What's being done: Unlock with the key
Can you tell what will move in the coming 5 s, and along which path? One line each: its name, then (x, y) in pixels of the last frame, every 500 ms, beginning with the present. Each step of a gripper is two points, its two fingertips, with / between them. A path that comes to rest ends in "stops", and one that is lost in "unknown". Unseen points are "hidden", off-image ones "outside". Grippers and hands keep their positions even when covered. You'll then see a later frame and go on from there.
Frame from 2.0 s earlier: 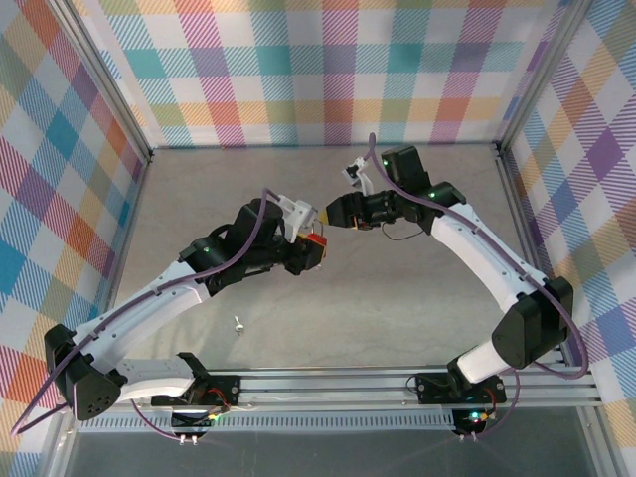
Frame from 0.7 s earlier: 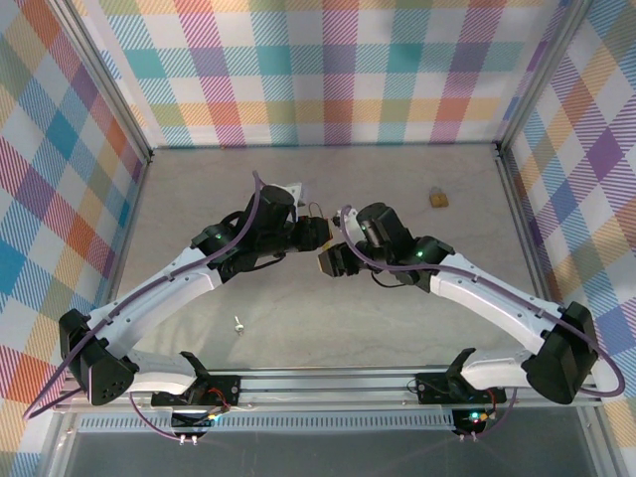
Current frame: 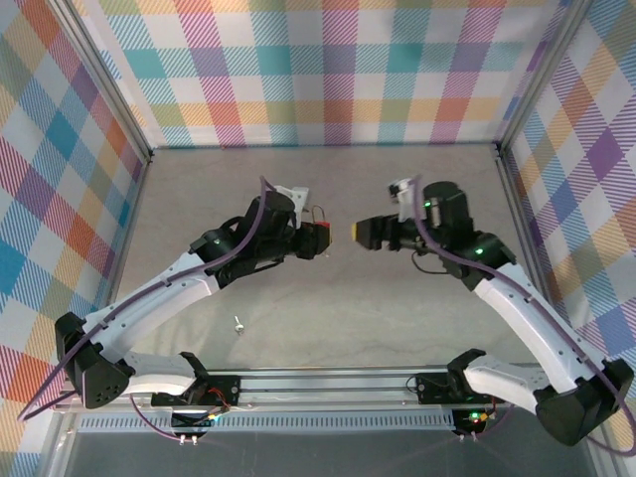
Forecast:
red padlock: (321, 229) (335, 241) (340, 244) (343, 247) (345, 251) (340, 257) (334, 263) (331, 270) (317, 270) (305, 268) (301, 265)
robot's left gripper: (317, 233)/(328, 235) (330, 244)/(341, 250) (337, 250)/(347, 256) (339, 251)/(348, 257) (340, 258)/(349, 263) (333, 267)/(342, 273) (325, 260)/(334, 264) (325, 270)/(334, 273) (310, 272)/(320, 274) (299, 271)/(309, 272) (292, 266)/(302, 267)
robot's right gripper: (353, 229)/(372, 224) (349, 217)/(359, 219) (345, 229)/(351, 230) (348, 236)/(349, 236) (355, 231)/(356, 231) (370, 213)/(392, 224) (380, 226)/(407, 238) (381, 236)/(408, 248) stops

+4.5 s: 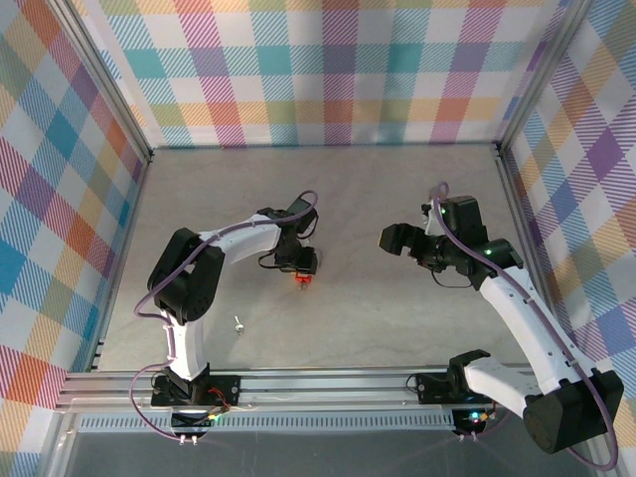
robot's left gripper: (299, 271)/(309, 272) (292, 266)/(302, 267) (280, 264)/(306, 262) (277, 224)/(309, 216) (221, 324)/(250, 307) (229, 337)/(246, 326) (236, 333)/(250, 324) (235, 335)/(248, 329) (237, 334)/(242, 332) (238, 334)/(238, 334) (294, 291)/(294, 291)
robot's right gripper: (382, 241)/(409, 253) (382, 241)/(410, 252) (390, 246)/(421, 258) (414, 212)/(442, 224) (384, 231)/(411, 239) (373, 241)/(399, 246) (373, 246)/(399, 251) (374, 248)/(400, 253) (374, 251)/(400, 255) (374, 249)/(400, 254) (369, 242)/(393, 251)

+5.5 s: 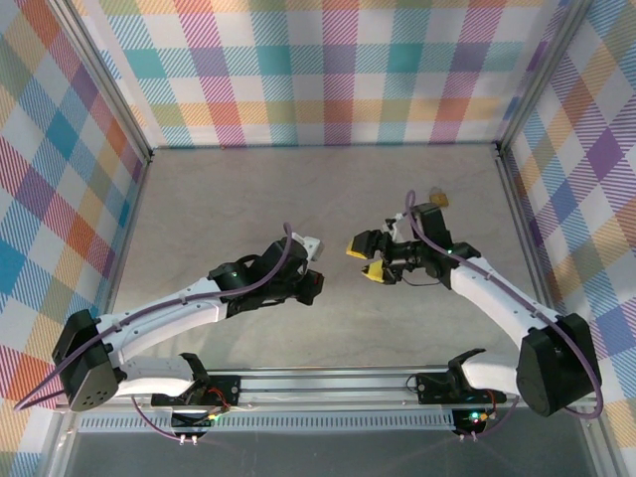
silver key with ring: hidden hidden hidden hidden (344, 269) (350, 256) (355, 243) (351, 230) stops
robot's left gripper: (321, 281)/(321, 281) (341, 272)/(341, 272) (352, 278)/(352, 278) (347, 279)/(347, 279) (344, 279)/(344, 279) (337, 276)/(344, 280) (327, 256)/(349, 251) (337, 233)/(346, 222) (352, 227)/(355, 220) (351, 228)/(352, 225) (353, 228)/(354, 227)
robot's right gripper: (348, 252)/(361, 269) (335, 252)/(343, 278) (337, 247)/(342, 268) (340, 253)/(342, 264) (343, 260)/(344, 262) (347, 261)/(348, 262) (353, 222)/(354, 223) (351, 218)/(351, 218) stops

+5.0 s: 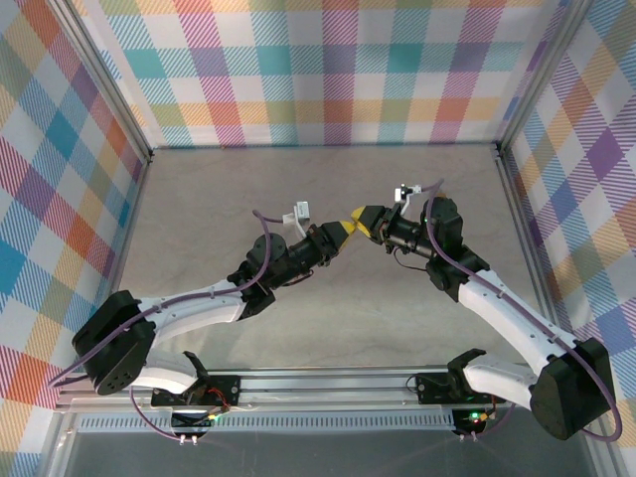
silver key with ring: (353, 227) (354, 231) (356, 235) (357, 239) (358, 242) (360, 242) (362, 242) (365, 241) (360, 245) (356, 248) (350, 256)
robot's left gripper: (353, 228)/(354, 227) (354, 229)/(354, 229) (352, 235)/(352, 235) (357, 240)/(357, 240) (355, 243)/(356, 242) (357, 246)/(359, 244) (360, 246)/(362, 243) (363, 245)/(364, 244) (363, 244)/(363, 244) (353, 249)/(353, 249) (347, 258)/(347, 258)
robot's right gripper: (352, 215)/(352, 215) (354, 217)/(355, 219) (353, 224)/(360, 234) (355, 229)/(358, 233) (357, 233)/(357, 233) (362, 232)/(362, 232) (362, 232)/(362, 232) (362, 233)/(363, 234) (363, 233)/(363, 234) (400, 201)/(417, 219) (429, 208)/(453, 214)

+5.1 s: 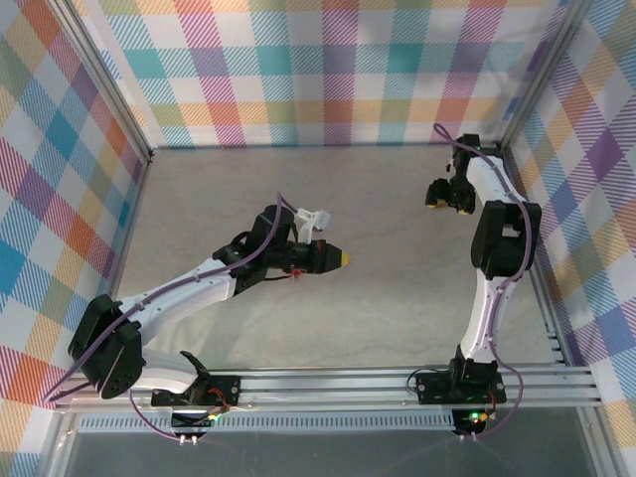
silver key with ring: (349, 257) (349, 257) (349, 257) (348, 256) (348, 255) (347, 257) (347, 258) (347, 258) (349, 254) (361, 227) (389, 197)
brass padlock: (438, 198) (438, 198) (438, 198) (440, 198) (434, 199) (432, 199) (430, 200) (429, 199) (428, 196) (416, 187) (416, 156)
robot's left gripper: (347, 259)/(347, 259) (346, 258)/(346, 258) (346, 257)/(346, 257) (346, 257)/(346, 257) (345, 256)/(345, 256) (345, 257)/(345, 257) (343, 259)/(343, 259) (344, 259)/(344, 259) (344, 260)/(344, 260) (357, 232)/(357, 232) (387, 199)/(387, 199)
robot's right gripper: (432, 206)/(456, 211) (435, 199)/(457, 204) (435, 200)/(452, 204) (437, 199)/(447, 201) (432, 198)/(441, 198) (428, 199)/(430, 199) (428, 200)/(431, 199) (429, 200)/(434, 200) (429, 199)/(434, 199) (414, 201)/(417, 203) (415, 158)/(415, 161)

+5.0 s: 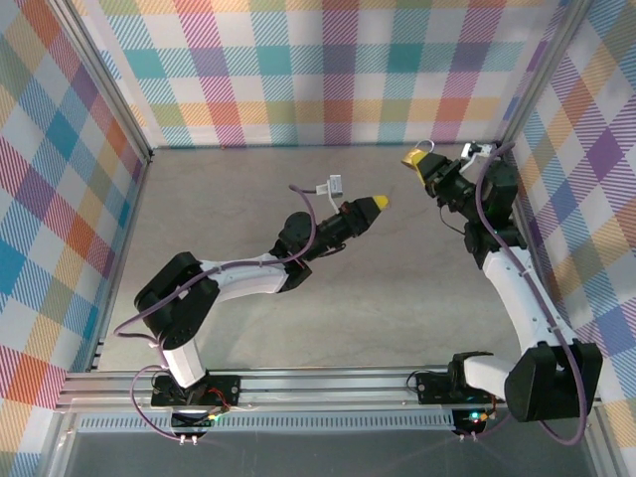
silver key with ring: (389, 197) (396, 186) (401, 183) (401, 183) (401, 185) stops
brass padlock: (416, 156) (417, 153) (415, 150) (412, 153) (410, 156) (410, 158) (407, 159) stops
robot's left gripper: (387, 200)/(387, 200) (393, 188)/(393, 188) (399, 186)/(399, 186) (401, 187)/(401, 187) (400, 187)/(400, 187) (397, 193)/(397, 193) stops
robot's right gripper: (415, 158)/(416, 161) (416, 155)/(417, 158) (413, 154)/(413, 156) (410, 157)/(411, 159) (408, 160)/(409, 162) (408, 161)/(408, 163) (406, 163)/(407, 165) stops

